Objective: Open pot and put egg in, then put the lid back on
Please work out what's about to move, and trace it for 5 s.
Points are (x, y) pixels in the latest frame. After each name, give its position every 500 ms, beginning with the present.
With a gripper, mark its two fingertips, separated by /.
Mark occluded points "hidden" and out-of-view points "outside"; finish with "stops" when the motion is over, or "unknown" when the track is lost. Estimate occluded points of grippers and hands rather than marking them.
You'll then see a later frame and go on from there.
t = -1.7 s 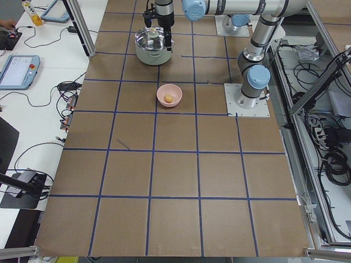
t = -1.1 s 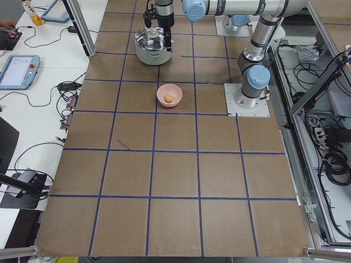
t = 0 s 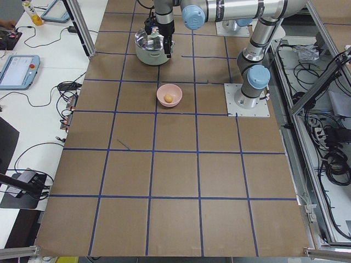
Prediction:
glass pot lid: (152, 38) (152, 38) (152, 38) (152, 38) (152, 38) (152, 38) (152, 35) (158, 17) (162, 3) hidden hidden
robot's left gripper: (170, 61)/(172, 50) (167, 72)/(171, 60) (168, 82)/(171, 70) (168, 87)/(171, 76) (169, 90)/(172, 79) (170, 99)/(173, 87) (170, 102)/(174, 91) (170, 103)/(173, 91) (168, 104)/(171, 93) stops
robot's right gripper: (154, 17)/(156, 9) (154, 31)/(156, 23) (155, 35)/(156, 27) (153, 37)/(154, 28) (152, 37)/(154, 29) (153, 37)/(154, 31) (153, 35)/(153, 30) (155, 17)/(156, 12) outside outside outside

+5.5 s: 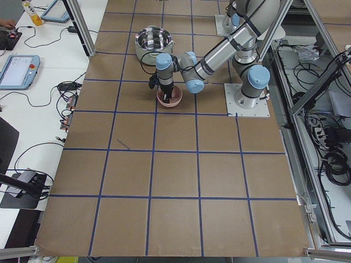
brown egg: (167, 100) (167, 100) (166, 100) (165, 99) (164, 99) (163, 98) (158, 78) (154, 58) hidden hidden hidden
robot's left gripper: (168, 104)/(170, 98) (168, 104)/(170, 98) (168, 104)/(170, 98) (166, 103)/(168, 98) (164, 103)/(166, 97) (165, 100)/(167, 94) (164, 91)/(166, 85) (156, 68)/(158, 62) (153, 49)/(154, 44) (153, 47)/(154, 42) (154, 46)/(156, 41)

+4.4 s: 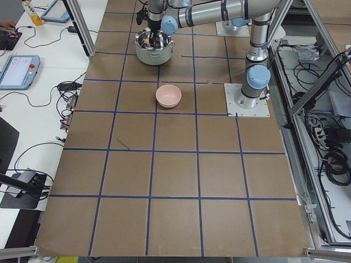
robot's left gripper: (153, 47)/(154, 42) (154, 46)/(156, 41) (155, 45)/(157, 40) (153, 42)/(157, 33) (154, 47)/(156, 36) (161, 53)/(162, 42) (169, 54)/(168, 44) (171, 49)/(169, 38) (173, 41)/(172, 30) (168, 43)/(168, 32) (166, 45)/(165, 34)
robot's right gripper: outside outside outside outside outside outside (153, 21)/(154, 17) (151, 29)/(152, 25) (153, 35)/(154, 30) stops

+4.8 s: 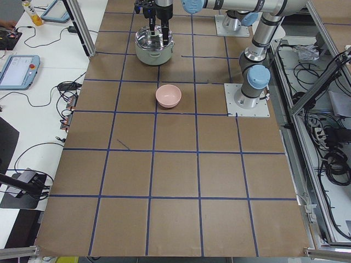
robot's right gripper: (153, 35)/(154, 30) (154, 35)/(155, 31) (154, 36)/(155, 31) (154, 36)/(154, 31) (153, 36)/(154, 31) (154, 37)/(154, 32) (154, 31)/(155, 22) (163, 6)/outside outside stops

